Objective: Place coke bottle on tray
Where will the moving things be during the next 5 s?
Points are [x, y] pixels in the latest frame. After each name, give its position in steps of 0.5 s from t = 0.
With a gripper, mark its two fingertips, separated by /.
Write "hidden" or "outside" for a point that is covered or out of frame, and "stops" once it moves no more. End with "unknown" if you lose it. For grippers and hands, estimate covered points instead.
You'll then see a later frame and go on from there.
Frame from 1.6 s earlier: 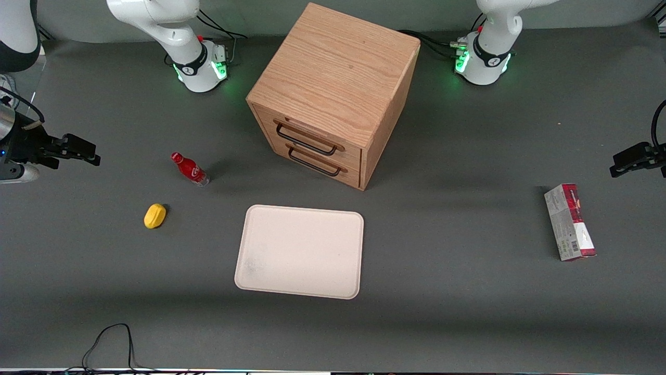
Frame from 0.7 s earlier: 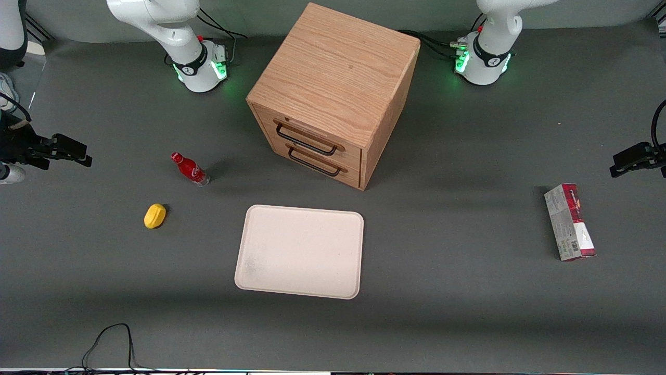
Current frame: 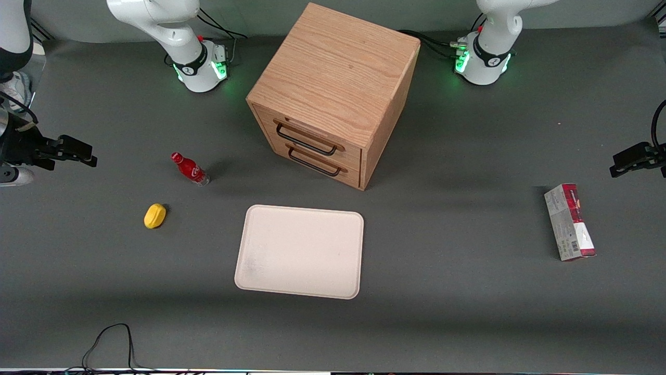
red coke bottle: [190, 169] [190, 169] [190, 169] [190, 169] [190, 169] [190, 169] [190, 169] [190, 169] [190, 169] [189, 173] [169, 176]
gripper: [56, 166]/[94, 163] [99, 158]/[138, 156] [96, 148]/[134, 147] [103, 113]/[140, 113] [114, 126]/[148, 126] [141, 148]/[171, 148] [156, 157]/[184, 156] [163, 159]/[190, 158] [174, 160]/[187, 160] [176, 161]/[185, 160] [153, 164]/[164, 163]

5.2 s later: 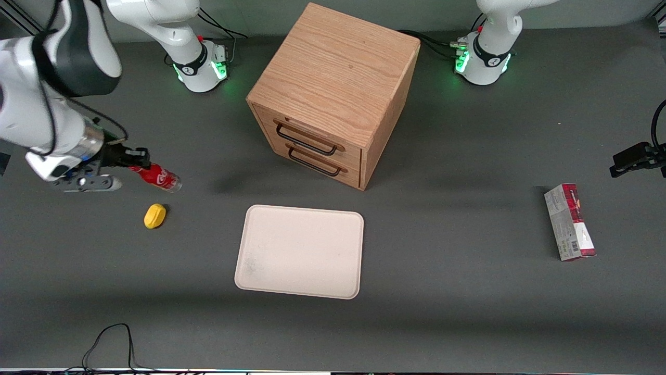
red coke bottle: [157, 176] [126, 188] [143, 212] [170, 242] [195, 266] [218, 270] [236, 269] [240, 267] stops
gripper: [136, 167]/[147, 167] [98, 178]/[111, 178] [118, 207]/[130, 209] [158, 242]/[168, 245] [178, 260]/[188, 264] [204, 264]/[214, 267] [222, 261]/[232, 265] [226, 259]/[236, 264] [226, 259]/[236, 265] [219, 254]/[245, 269] [218, 254]/[245, 269]

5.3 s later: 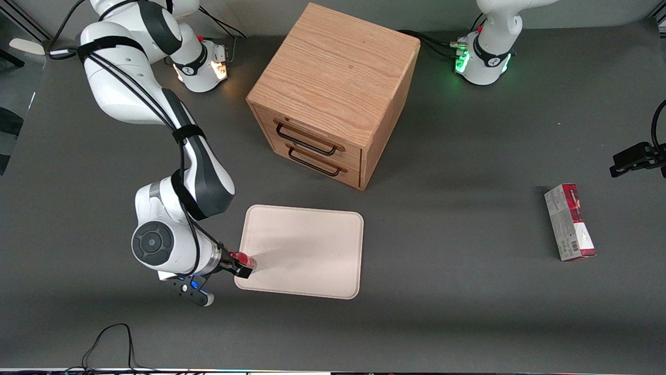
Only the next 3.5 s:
gripper: [218, 254]/[245, 269] [218, 254]/[245, 269] [182, 247]/[211, 262] [112, 205]/[148, 211] [98, 154]/[135, 154] [86, 139]/[124, 137] [82, 133]/[121, 130] [80, 134]/[118, 132]

